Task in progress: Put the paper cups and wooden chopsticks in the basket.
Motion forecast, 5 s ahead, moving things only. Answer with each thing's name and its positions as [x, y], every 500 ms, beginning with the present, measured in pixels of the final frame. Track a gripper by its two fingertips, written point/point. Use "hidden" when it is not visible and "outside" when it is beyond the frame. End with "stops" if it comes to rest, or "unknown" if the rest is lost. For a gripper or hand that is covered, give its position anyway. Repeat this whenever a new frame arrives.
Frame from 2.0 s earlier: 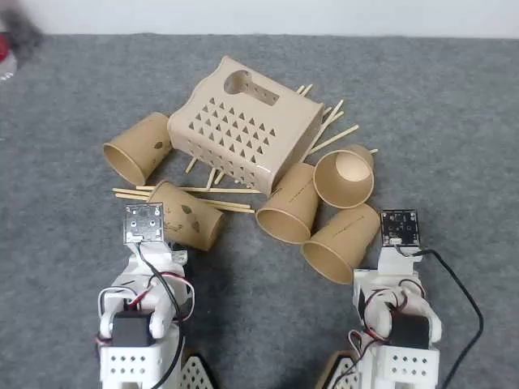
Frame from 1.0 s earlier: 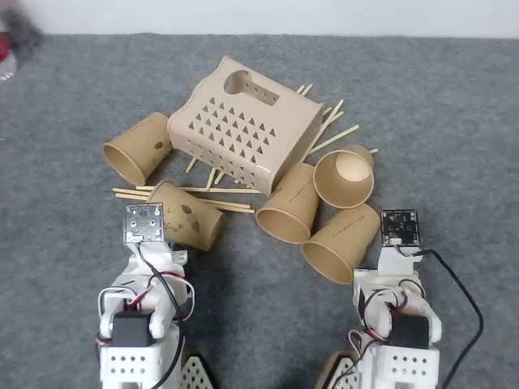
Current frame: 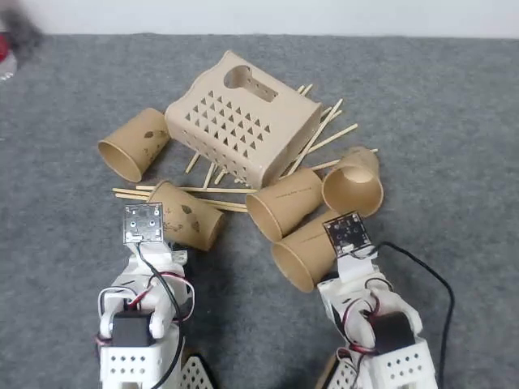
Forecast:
beige plastic basket: [243, 120] [243, 120] [243, 120] [243, 120] [243, 120] [243, 120] [243, 120] [248, 124] [256, 133] stops
brown paper cup: [285, 204] [285, 204] [285, 204] [285, 204] [285, 204] [285, 204] [286, 205] [289, 210] [295, 218] [299, 223] [299, 223]
brown paper cup: [312, 250] [312, 250] [312, 250] [312, 250] [312, 250] [312, 250] [313, 250] [317, 254] [327, 264] [332, 269] [332, 269]
brown paper cup: [354, 183] [382, 203] [374, 203] stops
wooden chopstick: [307, 148] [307, 148] [307, 148] [307, 148] [307, 148] [307, 148] [307, 148] [314, 155] [327, 165] [333, 170] [333, 169]
right gripper: [337, 274]/[344, 271] [349, 255]/[357, 251] [372, 196]/[399, 183] [358, 135]/[391, 122] [240, 112]/[269, 92] [237, 97]/[261, 80] [249, 96]/[269, 82] [260, 103]/[277, 91] [276, 112]/[287, 104] [283, 113]/[290, 108] [281, 110]/[289, 106]

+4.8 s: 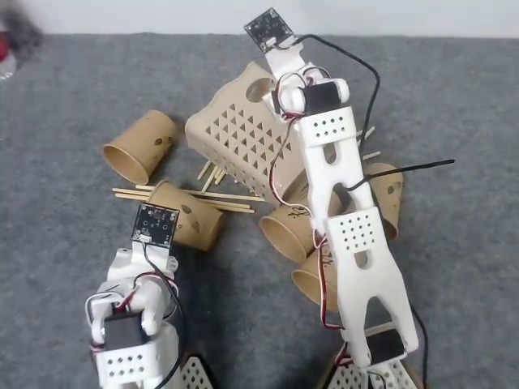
beige plastic basket: [261, 135] [258, 134] [244, 129] [230, 125] [359, 111] [482, 101] [515, 122] [515, 100] stops
right gripper: [282, 111]/[289, 106] [280, 109]/[287, 105] [270, 103]/[277, 98] [259, 97]/[266, 91] outside outside outside outside outside outside outside

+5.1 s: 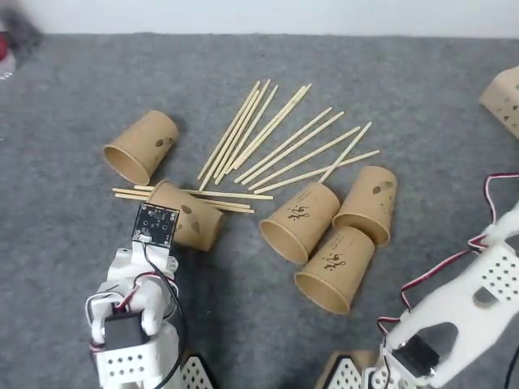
beige plastic basket: [515, 102] [515, 99] [516, 88] [514, 88] [511, 88] [508, 88] [462, 130] [442, 201] [445, 220] [448, 240] [451, 259]
brown paper cup: [335, 270] [335, 270] [335, 270] [335, 270] [335, 270] [335, 270] [335, 270] [329, 277] [322, 282] [316, 286] [309, 291]
brown paper cup: [367, 206] [367, 206] [367, 206] [367, 206] [367, 206] [367, 206] [367, 206] [349, 225] [344, 233] [339, 242] [334, 250]
right gripper: outside outside [486, 136]/[512, 138] [483, 125]/[508, 128] [481, 126]/[500, 128] [478, 126]/[492, 128] [477, 157]/[488, 157] [456, 241]/[469, 238] [446, 210]/[461, 204] [436, 179]/[453, 169] [426, 148]/[445, 135]

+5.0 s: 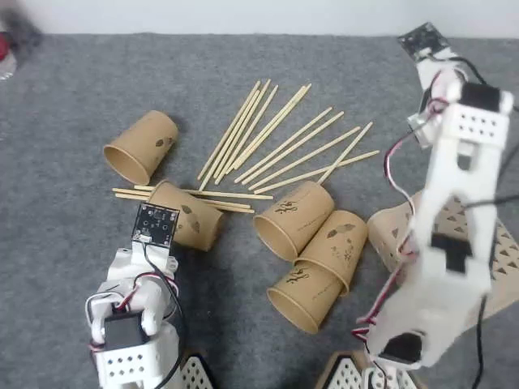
beige plastic basket: [451, 259] [459, 272] [467, 284] [484, 300] [494, 308] [494, 308] [496, 306] [496, 306] [494, 303] [482, 287] [470, 271]
right gripper: [426, 148]/[445, 135] [448, 175]/[469, 165] [471, 202]/[493, 195] outside [498, 269]/[516, 261] [496, 255]/[511, 247] [498, 245]/[508, 238] [500, 245]/[508, 239] [497, 244]/[505, 237] [477, 230]/[485, 223] [457, 216]/[465, 209]

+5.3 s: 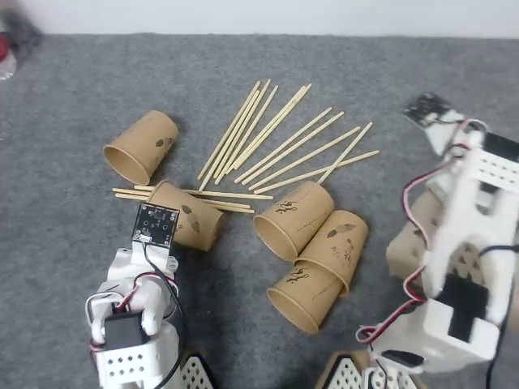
beige plastic basket: [462, 261] [474, 267] [485, 273] [496, 277] [501, 279] [502, 276] [483, 256] [464, 235] [437, 208] [392, 168] [397, 177]
right gripper: [444, 207]/[453, 201] [438, 214]/[450, 207] [432, 221]/[447, 213] [434, 230]/[452, 221] [472, 246]/[487, 239] [503, 259]/[516, 253] outside outside outside [461, 181]/[478, 178] [427, 143]/[448, 133]

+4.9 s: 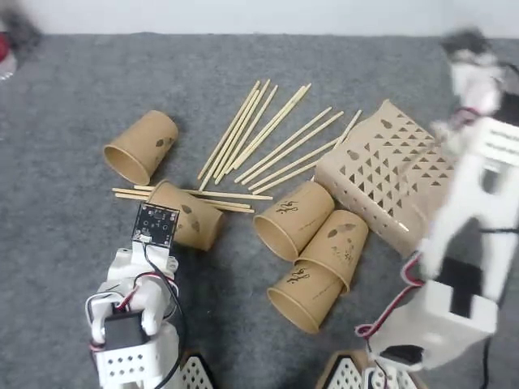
beige plastic basket: [397, 177] [397, 177] [402, 182] [425, 205] [438, 207] stops
left gripper: [154, 256]/[161, 257] [154, 256]/[161, 257] [154, 256]/[161, 257] [154, 256]/[161, 257] [154, 256]/[161, 257] [155, 254]/[161, 255] [162, 242]/[168, 243] [188, 221]/[196, 224] [246, 188]/[253, 190] [338, 168]/[346, 172] [345, 174]/[357, 178]
right gripper: [444, 148]/[465, 139] [358, 123]/[378, 109] [361, 133]/[376, 119] [391, 150]/[404, 135] [451, 143]/[465, 128] outside outside [478, 277]/[491, 271] [461, 291]/[474, 286] [486, 291]/[498, 288] [498, 297]/[510, 293]

